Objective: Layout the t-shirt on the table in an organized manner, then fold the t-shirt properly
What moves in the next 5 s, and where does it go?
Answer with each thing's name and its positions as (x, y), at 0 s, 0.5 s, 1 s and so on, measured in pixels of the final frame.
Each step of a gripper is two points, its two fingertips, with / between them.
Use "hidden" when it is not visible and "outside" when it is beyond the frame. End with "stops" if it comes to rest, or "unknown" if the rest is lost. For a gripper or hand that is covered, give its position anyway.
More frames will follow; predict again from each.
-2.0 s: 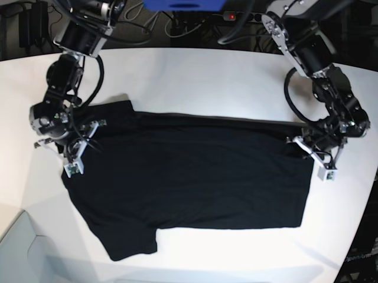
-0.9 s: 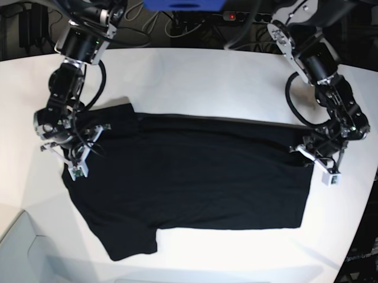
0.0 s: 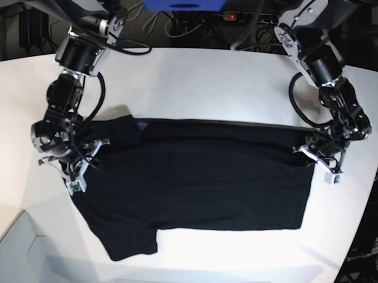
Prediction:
black t-shirt: (181, 178) (181, 178) (181, 178) (181, 178) (181, 178) (181, 178) (181, 178) (182, 177) (184, 170) stops
robot's left gripper: (302, 165)/(301, 165) (301, 159)/(299, 159) (315, 159)/(297, 162) (329, 137)/(303, 141) (324, 141)/(302, 145) (309, 144)/(308, 144) (310, 142)/(309, 142) (310, 141)/(309, 142) (329, 133)/(327, 133) (338, 154)/(337, 154) (336, 140)/(335, 140)
robot's right gripper: (87, 167)/(86, 168) (90, 159)/(89, 159) (84, 162)/(65, 168) (69, 140)/(48, 144) (61, 132)/(40, 135) (64, 125)/(44, 127) (69, 124)/(50, 127) (61, 127)/(59, 128) (44, 131)/(42, 132) (37, 152)/(35, 152) (37, 143)/(35, 143)

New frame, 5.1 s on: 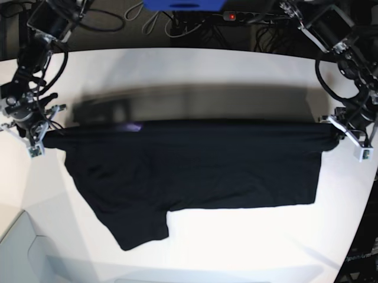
black t-shirt: (184, 169) (187, 141) (188, 127) (188, 124) stops
robot's left gripper: (336, 137)/(334, 137) (334, 103)/(333, 103) (331, 85)/(329, 85) (330, 79)/(329, 78) (330, 78)/(329, 78) (330, 78)/(329, 78) (330, 78)/(329, 78) (330, 78)/(329, 78) (330, 76)/(329, 76) (333, 89)/(332, 89) (338, 89)/(329, 88)
robot's right gripper: (39, 135)/(37, 135) (46, 94)/(44, 95) (41, 80)/(40, 80) (43, 76)/(41, 77) (43, 76)/(41, 77) (43, 77)/(41, 77) (44, 76)/(42, 77) (44, 80)/(42, 81) (43, 81)/(41, 81) (48, 71)/(47, 71) (51, 70)/(40, 72)

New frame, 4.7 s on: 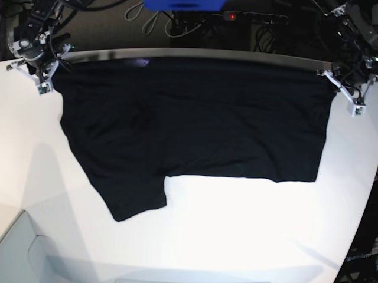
black t-shirt: (190, 124) (190, 123) (190, 123) (190, 123) (190, 123) (190, 123) (190, 123) (190, 124) (190, 124) (190, 121) (190, 117)
robot's left gripper: (333, 89)/(331, 89) (340, 89)/(328, 87) (347, 87)/(332, 86) (363, 106)/(340, 108) (356, 163)/(332, 164) (334, 175)/(311, 175) (323, 173)/(303, 175) (319, 173)/(300, 177) (317, 178)/(297, 182) (306, 179)/(305, 179) (318, 173)/(317, 173)
robot's right gripper: (49, 71)/(47, 71) (43, 78)/(32, 81) (38, 69)/(27, 71) (26, 86)/(5, 88) (61, 161)/(40, 164) (104, 176)/(84, 178) (100, 176)/(88, 176) (98, 175)/(92, 176) (98, 175)/(91, 175) (95, 175)/(93, 175) (82, 172)/(81, 172)

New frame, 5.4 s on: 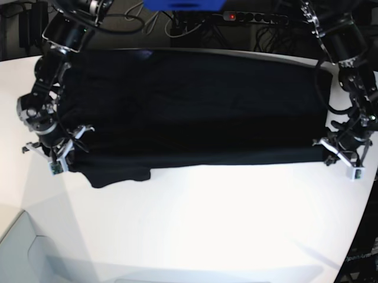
black t-shirt: (190, 112) (193, 97) (193, 91) (194, 85) (190, 85) (188, 83) stops
robot's left gripper: (325, 165)/(324, 165) (331, 146)/(330, 146) (337, 136)/(336, 136) (341, 113)/(340, 112) (323, 101)/(322, 100) (326, 102)/(315, 100) (330, 99)/(319, 98) stops
robot's right gripper: (71, 165)/(69, 165) (76, 135)/(74, 136) (79, 102)/(77, 103) (77, 98)/(75, 98) (80, 88)/(78, 89) (73, 83)/(54, 90) (69, 113)/(47, 119) (68, 91)/(46, 98) (60, 90)/(39, 97) (95, 133)/(74, 140) (109, 130)/(90, 137)

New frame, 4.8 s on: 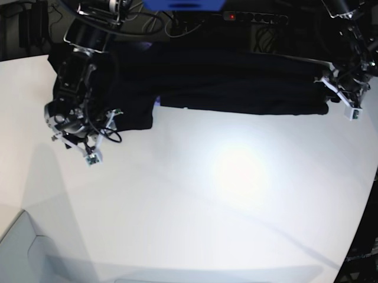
black t-shirt: (188, 83) (187, 82) (187, 80) (186, 81) (184, 83) (185, 85) (201, 90) (189, 90) (176, 90) (172, 90) (167, 90)
robot's left gripper: (330, 100)/(319, 99) (330, 101)/(319, 99) (330, 102)/(319, 100) (333, 104)/(317, 102) (329, 104)/(306, 101) (315, 108)/(311, 108) (342, 113)/(341, 113) (299, 127)/(297, 127) (219, 112)/(217, 111) (193, 121)/(192, 119) (181, 110)/(179, 109)
robot's right gripper: (108, 133)/(88, 139) (91, 131)/(89, 131) (66, 96)/(64, 97) (84, 81)/(83, 82) (88, 91)/(87, 92) (89, 92)/(87, 92) (99, 94)/(97, 95) (101, 95)/(100, 96) stops

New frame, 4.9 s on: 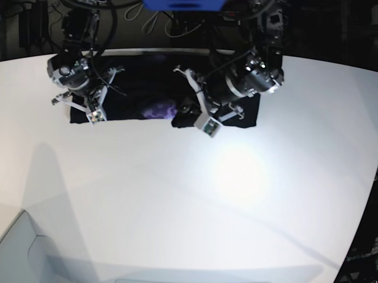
black t-shirt: (168, 90) (165, 90) (165, 89) (165, 89) (165, 90) (168, 93) (182, 96) (190, 97) (190, 97) (191, 98) (191, 103)
robot's left gripper: (181, 110)/(180, 109) (169, 116)/(168, 115) (171, 116)/(159, 105) (204, 134)/(192, 125) (216, 100)/(209, 96) (222, 107)/(215, 103) (248, 113)/(240, 111) (248, 112)/(241, 109) (248, 112)/(241, 109) (248, 110)/(241, 107) (252, 112)/(244, 110)
robot's right gripper: (103, 94)/(101, 95) (104, 94)/(103, 95) (104, 94)/(103, 95) (104, 94)/(103, 95) (104, 95)/(102, 95) (101, 97)/(95, 100) (100, 97)/(77, 105) (103, 99)/(79, 106) (113, 105)/(89, 112) (120, 96)/(98, 99) (121, 104)/(106, 106)

